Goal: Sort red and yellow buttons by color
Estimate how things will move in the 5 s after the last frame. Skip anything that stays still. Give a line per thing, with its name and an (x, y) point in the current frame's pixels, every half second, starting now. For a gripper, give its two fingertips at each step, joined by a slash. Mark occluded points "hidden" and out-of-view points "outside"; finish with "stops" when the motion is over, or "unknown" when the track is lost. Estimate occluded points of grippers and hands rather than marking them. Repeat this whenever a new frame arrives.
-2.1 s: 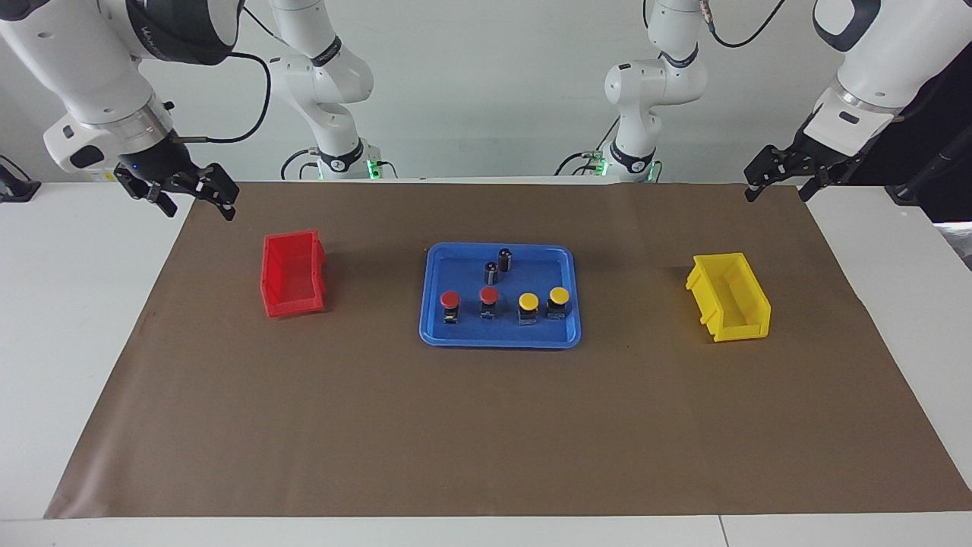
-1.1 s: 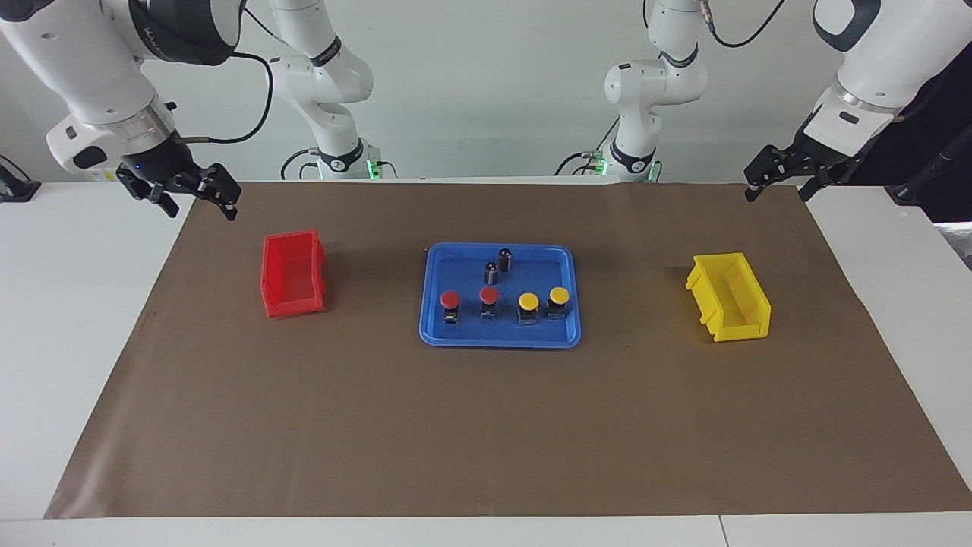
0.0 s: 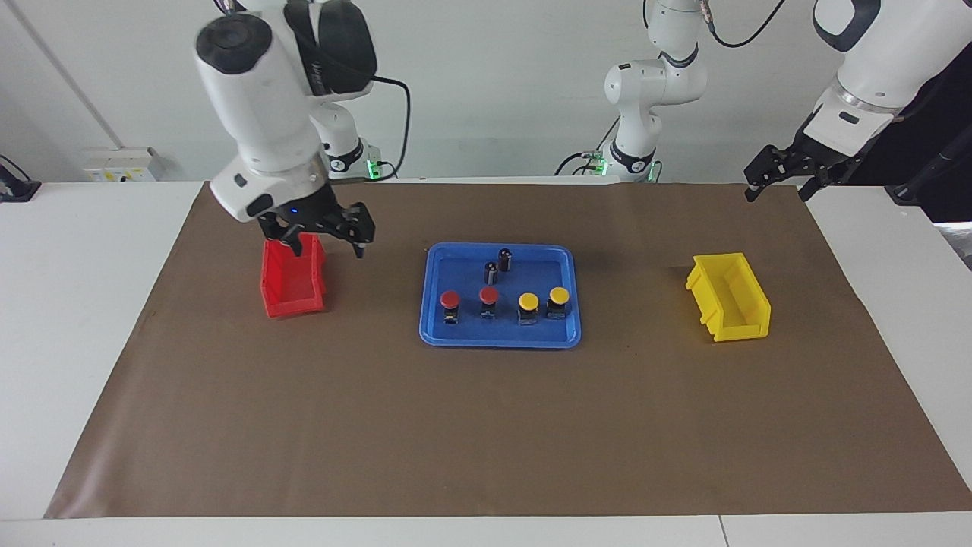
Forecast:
red push button: (451, 307) (451, 307) (451, 307) (451, 307) (451, 307) (451, 307) (449, 307) (423, 297) (332, 256) (285, 240) (287, 250)
robot's left gripper: (752, 198)/(803, 197) (753, 198)/(803, 197) (755, 191)/(806, 190) (757, 189)/(808, 187) (753, 195)/(802, 193) (708, 222)/(756, 219) (625, 264)/(669, 258) (591, 285)/(633, 279) (555, 297)/(593, 291) (553, 301)/(587, 295) (547, 300)/(577, 295)
robot's right gripper: (305, 255)/(361, 257) (430, 314)/(477, 317) (428, 311)/(472, 314) (428, 311)/(468, 314) (434, 304)/(470, 305) (438, 307)/(471, 308) (443, 310)/(465, 310) (423, 304)/(439, 304) (312, 250)/(329, 247) (272, 239)/(288, 236) (284, 254)/(299, 250)

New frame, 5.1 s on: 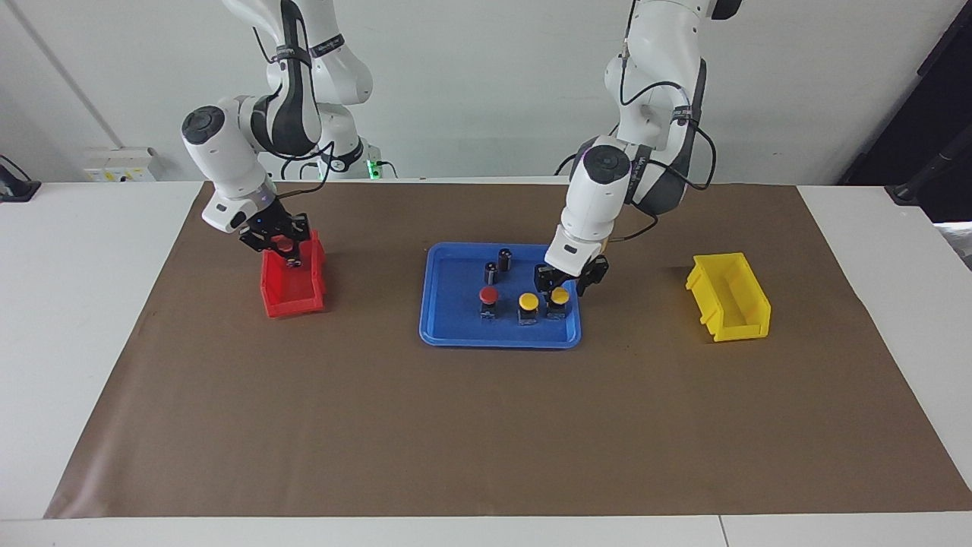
yellow push button: (557, 302) (557, 302) (590, 280) (671, 268) (741, 274) (734, 280) (727, 280) stops
robot's left gripper: (547, 300)/(577, 295) (547, 299)/(569, 296) (563, 275)/(581, 272) (700, 259)/(719, 257) (737, 266)/(755, 263) (732, 273)/(749, 271) (722, 274)/(739, 271) (722, 274)/(737, 270) (719, 275)/(735, 273) (718, 276)/(737, 273) (717, 276)/(751, 271)
robot's right gripper: (284, 256)/(298, 252) (286, 260)/(301, 256) (283, 261)/(304, 256) (275, 260)/(301, 254) (265, 250)/(296, 243) (372, 263)/(419, 259) (457, 302)/(493, 301) (472, 307)/(506, 306) stops

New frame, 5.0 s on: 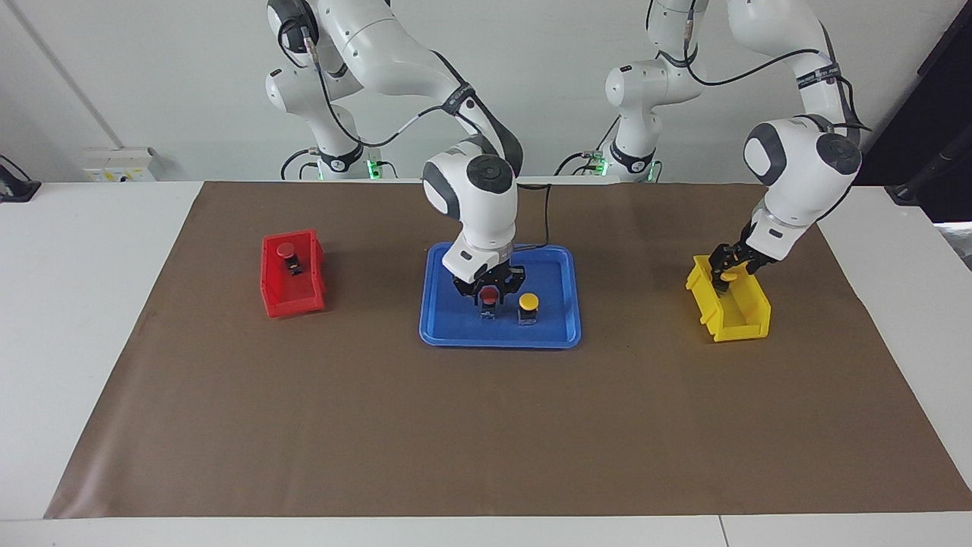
red push button: (488, 302) (479, 300) (417, 288) (322, 272) (288, 273) stops
yellow push button: (528, 308) (528, 308) (528, 308) (528, 308) (528, 308) (528, 308) (528, 308) (528, 308) (534, 308) (586, 299) (671, 302)
robot's left gripper: (717, 277)/(749, 272) (734, 258)/(774, 252) (742, 248)/(784, 243) (735, 221)/(781, 217) (605, 233)/(651, 229) (526, 281)/(568, 278) (509, 300)/(549, 295) (509, 306)/(542, 302) (517, 308)/(535, 305) (540, 302)/(559, 298) (669, 301)/(689, 298)
robot's right gripper: (477, 303)/(500, 302) (479, 303)/(497, 303) (412, 287)/(432, 286) (283, 267)/(304, 263) (272, 274)/(292, 269) (281, 279)/(300, 274) (279, 280)/(297, 276) (279, 281)/(297, 277) (279, 281)/(298, 277) (273, 282)/(302, 275) (252, 268)/(297, 259)

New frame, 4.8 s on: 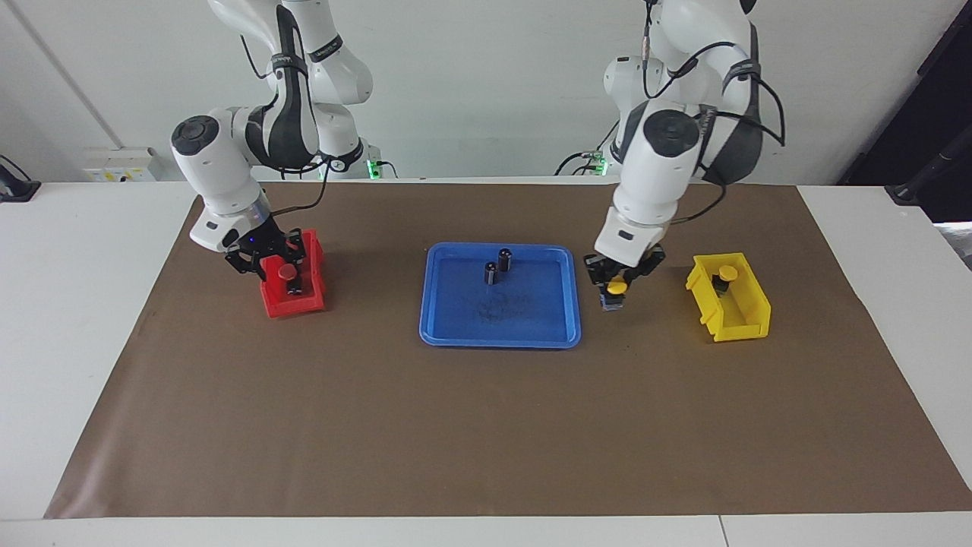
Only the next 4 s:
yellow push button: (614, 295) (730, 308) (751, 306) (747, 307) (739, 311) stops
robot's left gripper: (600, 291)/(619, 288) (722, 303)/(742, 301) (745, 300)/(765, 298) (741, 302)/(759, 300) (732, 307)/(750, 305) (728, 305)/(755, 303) (745, 279)/(782, 276) (733, 219)/(786, 219) (737, 202)/(793, 206)
robot's right gripper: (266, 279)/(298, 271) (248, 243)/(297, 238) (181, 198)/(236, 200) (162, 199)/(218, 202) stops

